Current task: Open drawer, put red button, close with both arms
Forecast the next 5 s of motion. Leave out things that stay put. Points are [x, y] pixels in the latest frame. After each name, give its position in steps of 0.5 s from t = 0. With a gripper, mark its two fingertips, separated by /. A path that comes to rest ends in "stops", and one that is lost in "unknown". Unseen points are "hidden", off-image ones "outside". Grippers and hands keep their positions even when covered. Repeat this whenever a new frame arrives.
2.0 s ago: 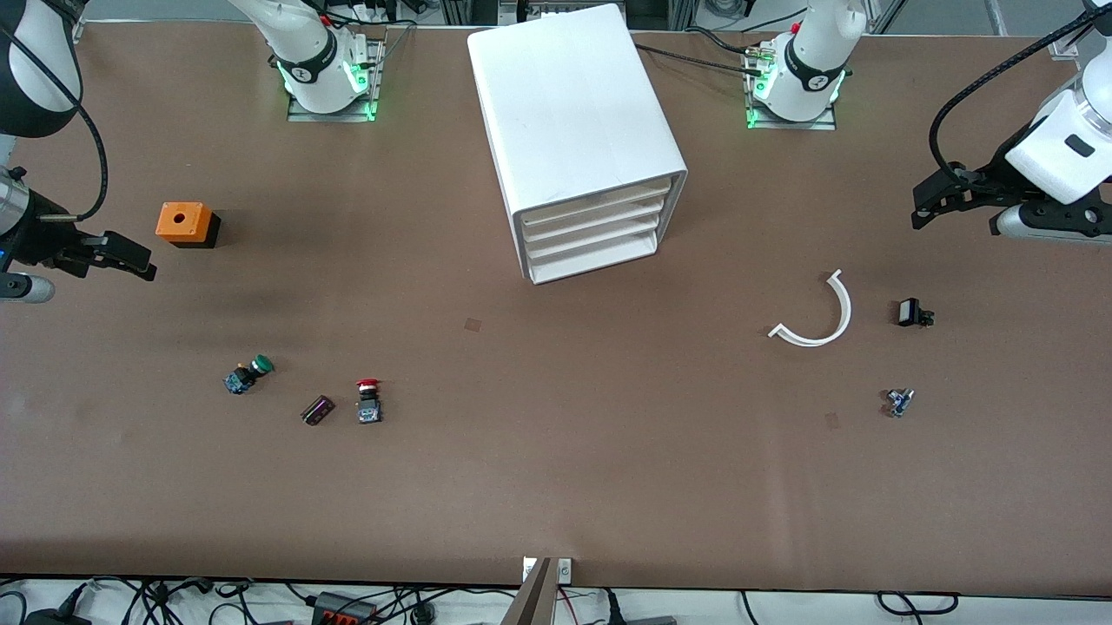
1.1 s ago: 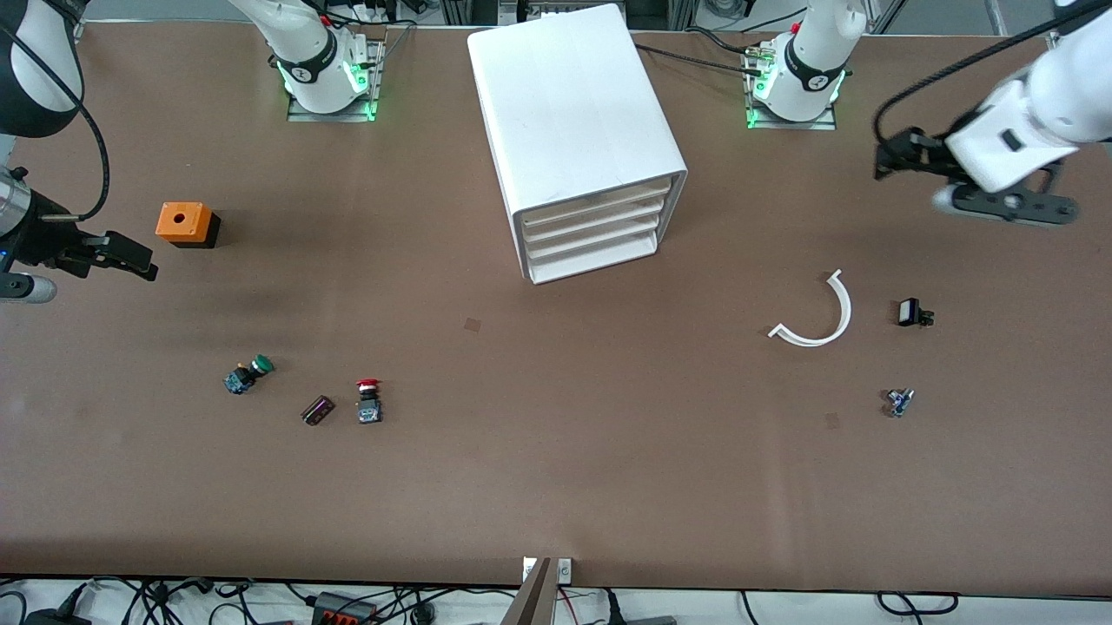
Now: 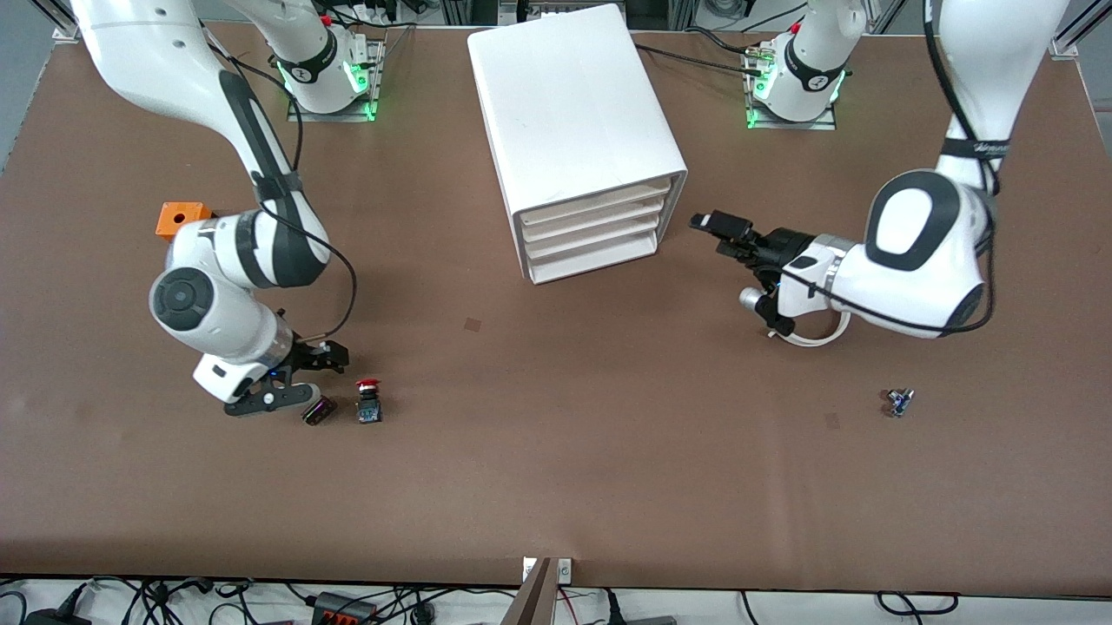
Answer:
red push button: [368, 401] [368, 401] [368, 401] [369, 405] [388, 411] [471, 362] [533, 325] hidden hidden hidden hidden
white drawer: [579, 149] [579, 149] [579, 149] [580, 153] [585, 173] [588, 188] [591, 200] stops
robot's left gripper: [689, 222]/[713, 246] [638, 221]/[649, 248] [624, 211]/[628, 230] [617, 206]/[619, 211] [624, 236]/[624, 240] [643, 274]/[646, 293] [735, 272]/[751, 302] [806, 282]/[853, 310] [851, 320]/[907, 345] stops
robot's right gripper: [288, 379]/[338, 369] [333, 396]/[379, 384] [354, 400]/[387, 391] [362, 406]/[381, 401] [365, 418]/[387, 411] [465, 358]/[487, 349] [533, 311]/[556, 303] [561, 272]/[583, 266] [581, 244]/[601, 238] stops

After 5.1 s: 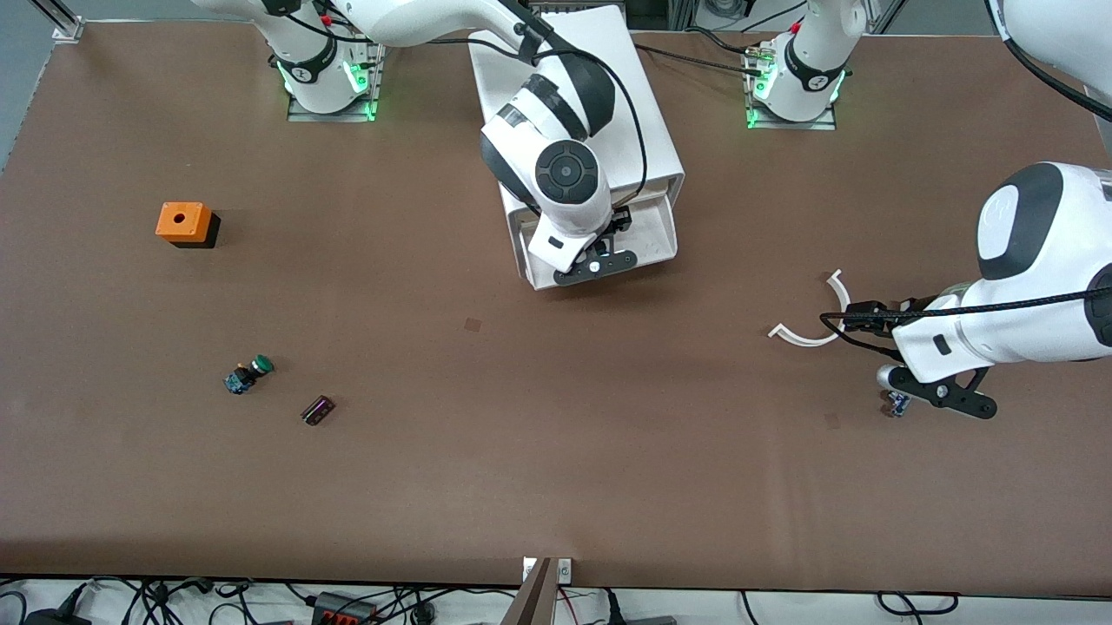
red push button: hidden hidden [594, 245] [594, 245] [594, 242] [592, 238] hidden hidden [584, 207] stops
white drawer: [591, 200] [591, 200] [591, 200] [591, 200] [590, 197] [586, 180] [580, 156] stops
robot's left gripper: [849, 325]/[907, 345] [837, 327]/[896, 340] [748, 353]/[804, 351] [642, 322]/[694, 316] [601, 292]/[650, 285] [580, 273]/[627, 267] [565, 244]/[612, 239] [609, 271]/[659, 263] [754, 299]/[813, 291] [877, 281]/[943, 290] [924, 234]/[997, 249]
robot's right gripper: [572, 242]/[606, 234] [552, 268]/[605, 259] [452, 332]/[510, 337] [399, 336]/[460, 344] [334, 353]/[396, 361] [258, 351]/[321, 362] [149, 335]/[207, 346] [46, 279]/[113, 284] [64, 256]/[131, 260] [71, 246]/[136, 250] [79, 249]/[145, 251]

